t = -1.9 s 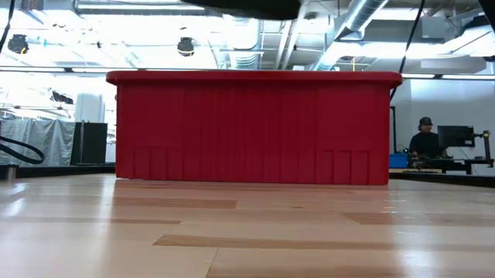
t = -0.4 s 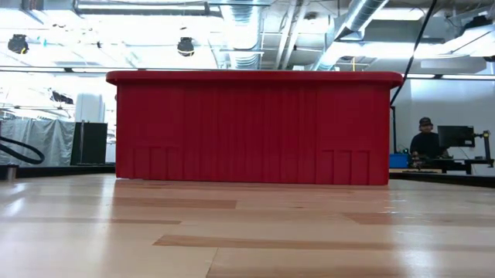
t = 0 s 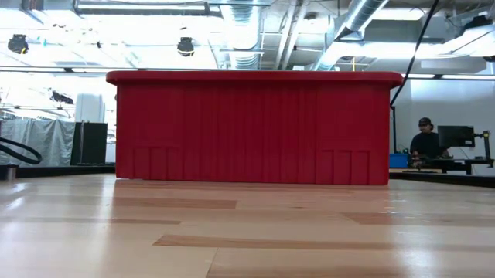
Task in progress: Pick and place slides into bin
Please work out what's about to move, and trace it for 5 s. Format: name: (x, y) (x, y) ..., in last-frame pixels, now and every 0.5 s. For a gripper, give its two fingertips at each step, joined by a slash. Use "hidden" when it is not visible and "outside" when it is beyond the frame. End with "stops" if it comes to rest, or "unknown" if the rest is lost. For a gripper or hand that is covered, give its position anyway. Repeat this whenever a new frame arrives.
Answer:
black slide sandal: hidden hidden hidden hidden hidden hidden hidden hidden (234, 2) (229, 14) (221, 36)
robot's left gripper: outside outside outside outside outside outside outside outside outside outside (191, 11)/(191, 11)
robot's right gripper: outside outside outside outside outside outside outside outside outside outside (286, 10)/outside

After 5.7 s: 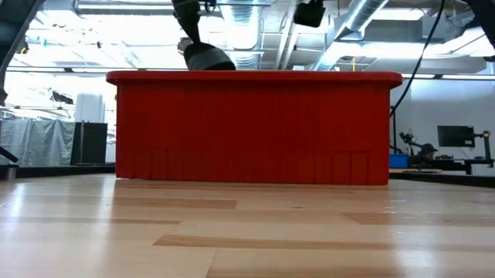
black slide sandal: (210, 66) (208, 87) hidden hidden hidden hidden hidden hidden hidden hidden hidden
robot's left gripper: (198, 46)/(198, 46) (199, 65)/(199, 65) (206, 81)/(206, 81) (218, 79)/(218, 79) (221, 94)/(221, 94) (221, 97)/(221, 98) (222, 106)/(221, 107) (224, 106)/(221, 107) (222, 106)/(219, 108) (217, 105)/(215, 107) (231, 26)/(229, 23)

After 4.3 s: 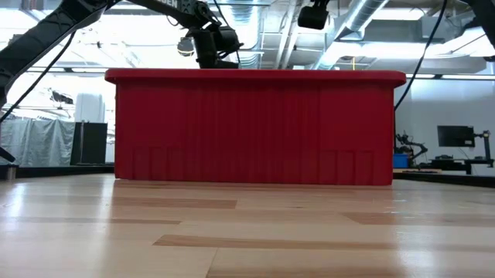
robot's left gripper: (219, 106)/(216, 108) (225, 74)/(224, 75) outside outside outside outside outside (122, 15)/(123, 6) (124, 57)/(125, 50) (122, 75)/(125, 70) (122, 72)/(125, 71)
robot's right gripper: (316, 27)/(321, 11) (316, 25)/(322, 9) outside outside outside outside outside outside outside outside/(460, 4) outside/(457, 27)

